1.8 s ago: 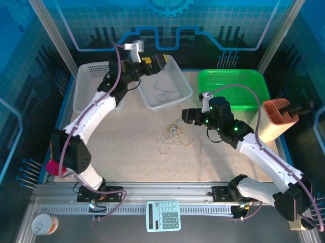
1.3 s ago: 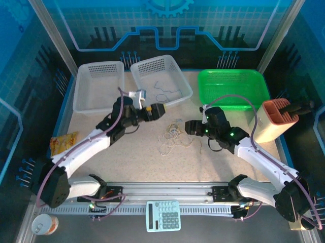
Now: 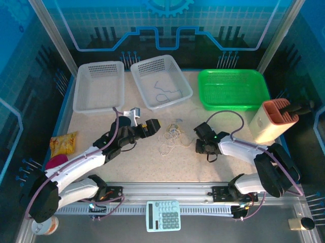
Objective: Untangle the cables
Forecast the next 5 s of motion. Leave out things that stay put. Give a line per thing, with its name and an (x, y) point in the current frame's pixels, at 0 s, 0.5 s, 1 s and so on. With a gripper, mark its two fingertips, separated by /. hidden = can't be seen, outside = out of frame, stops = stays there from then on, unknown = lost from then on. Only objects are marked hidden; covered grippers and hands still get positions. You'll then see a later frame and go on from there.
yellow cable: (181, 136) (181, 136) (182, 128) (189, 120) (182, 116) (181, 114) (182, 111) (190, 100) (188, 104) (182, 107) (178, 93)
white cable: (171, 139) (171, 139) (173, 138) (186, 137) (176, 139) (175, 138) (176, 136) (181, 130) (184, 139) (181, 143) (178, 141)
blue cable: (175, 127) (175, 127) (177, 128) (190, 133) (178, 137) (176, 134) (177, 133) (185, 134) (188, 147) (185, 153) (183, 152)
yellow cable: (173, 135) (173, 135) (176, 133) (189, 134) (177, 136) (177, 134) (177, 134) (184, 131) (187, 141) (187, 146) (186, 145)
white cable: (172, 141) (172, 141) (175, 139) (188, 138) (176, 141) (178, 139) (178, 139) (185, 137) (190, 145) (189, 150) (189, 150)
robot's left gripper: (148, 126)/(160, 123) (148, 126)/(160, 123) (151, 121)/(162, 119) (158, 111)/(170, 115) (172, 115)/(183, 122) (173, 121)/(185, 130) (177, 124)/(186, 131) (171, 135)/(178, 140) (170, 132)/(180, 139) (169, 127)/(180, 136) (178, 125)/(185, 130)
robot's right gripper: (200, 148)/(206, 148) (201, 146)/(202, 146) (198, 114)/(199, 114) (195, 96)/(195, 96) (192, 93)/(192, 92) (188, 92)/(188, 92) (188, 91)/(188, 91) (200, 69)/(201, 69) (196, 75)/(196, 75) (189, 78)/(189, 78) (184, 62)/(184, 62)

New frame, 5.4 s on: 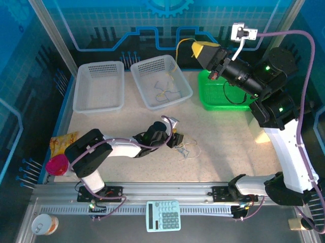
yellow cable: (173, 71) (176, 75) (181, 83) (177, 86) (174, 101) (162, 114) (163, 120) (161, 123) (156, 104) (123, 68) (111, 84)
robot's left gripper: (176, 130)/(183, 135) (169, 121)/(181, 129) (150, 135)/(163, 145) (143, 126)/(157, 137) (148, 96)/(161, 112) (160, 93)/(166, 104) (165, 95)/(167, 101) (168, 100)/(168, 100) (156, 82)/(156, 82) (123, 41)/(123, 41) (105, 42)/(105, 42)
robot's right gripper: (194, 45)/(194, 45) (192, 50)/(192, 50) (192, 55)/(192, 55) (190, 61)/(191, 61) (184, 78)/(184, 78) (177, 90)/(177, 90) (169, 97)/(169, 97) (166, 98)/(166, 98) (167, 103)/(172, 95) (173, 111)/(183, 102) (176, 117)/(188, 110)

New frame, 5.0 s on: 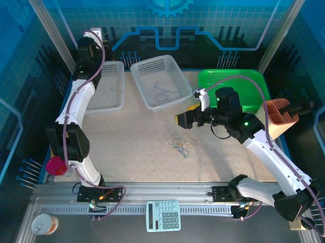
white cable: (174, 140) (174, 140) (174, 140) (174, 140) (174, 140) (174, 140) (174, 140) (174, 140) (174, 140) (174, 139) (176, 132)
robot's left gripper: (105, 43)/(105, 43) (101, 72)/(106, 71) (91, 68)/(108, 63) (95, 70)/(110, 64) (113, 89)/(126, 84) (136, 114)/(150, 110) (146, 131)/(159, 123) (152, 145)/(160, 133) (160, 150)/(165, 140) (164, 146)/(166, 141) (168, 129)/(168, 129)
robot's right gripper: (176, 117)/(188, 110) (181, 115)/(196, 111) (184, 123)/(198, 122) (186, 136)/(198, 134) (184, 140)/(194, 138) (183, 141)/(191, 139) (180, 145)/(191, 142) (182, 137)/(194, 134) (186, 134)/(198, 131) (187, 134)/(199, 132) (185, 138)/(197, 135)

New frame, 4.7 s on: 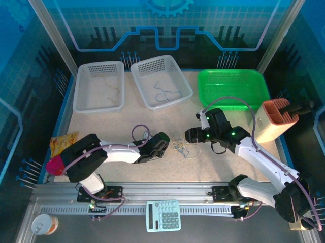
white cable: (174, 139) (177, 128) (177, 117) (177, 105) (171, 95) (166, 85) (161, 76) (159, 75) (163, 86) (165, 92) (166, 94)
blue cable: (182, 150) (182, 149) (179, 146) (175, 142) (173, 138) (172, 135) stops
yellow cable: (183, 144) (183, 143) (182, 142) (180, 141) (181, 137) (181, 135) stops
white cable: (189, 150) (189, 149) (185, 148) (179, 147) (177, 142) (176, 139) (176, 138) stops
robot's left gripper: (166, 142)/(166, 142) (171, 121)/(171, 121) (175, 113)/(175, 113) (170, 99)/(170, 99) (162, 80)/(162, 80) (152, 61)/(152, 61) (142, 46)/(142, 46) (153, 74)/(153, 74) (156, 81)/(156, 81) (158, 88)/(158, 88) (161, 90)/(161, 90)
robot's right gripper: (187, 135)/(199, 132) (182, 138)/(194, 134) (176, 132)/(187, 130) (174, 135)/(179, 134) (171, 136)/(179, 135) (173, 137)/(178, 136) (174, 140)/(177, 139) (168, 130)/(179, 127) (175, 118)/(188, 114) (182, 104)/(193, 101) (179, 90)/(187, 91)

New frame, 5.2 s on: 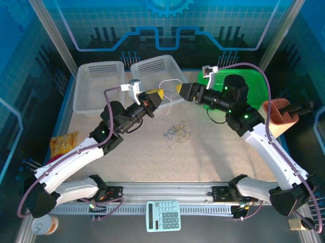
white cable: (169, 92) (169, 99) (184, 85) (200, 73) (218, 70) (211, 93) (213, 95) stops
robot's left gripper: (162, 90)/(162, 90) (163, 90)/(164, 90) (161, 91)/(168, 93) (152, 95)/(164, 98) (149, 100)/(161, 102) (149, 102)/(162, 104) (148, 105)/(161, 107) (143, 115)/(158, 114) (142, 125)/(158, 123) stops
robot's right gripper: (177, 87)/(184, 88) (179, 82)/(181, 83) (185, 70)/(185, 70) (215, 43)/(216, 43) (226, 48)/(226, 48) (210, 78)/(216, 82) (212, 73)/(221, 78) (186, 115)/(196, 116) (189, 132)/(196, 133) (189, 135)/(190, 135) (188, 125)/(189, 125)

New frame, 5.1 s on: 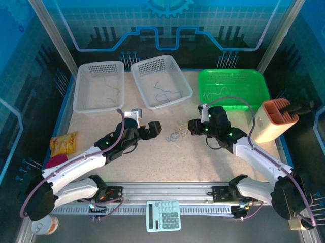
blue cable: (174, 136) (180, 137) (177, 135) (176, 136) (175, 136) (175, 136) (175, 132) (177, 124) (178, 123) (178, 127) (179, 130)
yellow cable: (182, 129) (176, 131) (178, 136) (178, 137) (178, 137) (178, 137) (178, 136) (179, 134) (179, 135) (178, 138) (177, 140)
white cable: (178, 136) (172, 135) (173, 135) (173, 135) (173, 135) (173, 135) (172, 134) (170, 131) (171, 131) (172, 132) (174, 133)
robot's left gripper: (144, 126)/(159, 124) (145, 125)/(160, 123) (147, 124)/(161, 121) (157, 126)/(164, 117) (165, 128)/(167, 119) (169, 129)/(170, 120) (170, 126)/(170, 125) (171, 110)/(171, 110) (172, 114)/(172, 114) (175, 117)/(175, 117) (176, 118)/(176, 118)
robot's right gripper: (188, 124)/(188, 124) (183, 119)/(183, 119) (181, 118)/(181, 118) (181, 118)/(181, 118) (181, 119)/(181, 119) (181, 119)/(181, 119) (182, 119)/(182, 119) (188, 128)/(188, 128) (186, 133)/(192, 132) (184, 128)/(192, 126) (177, 127)/(184, 124)

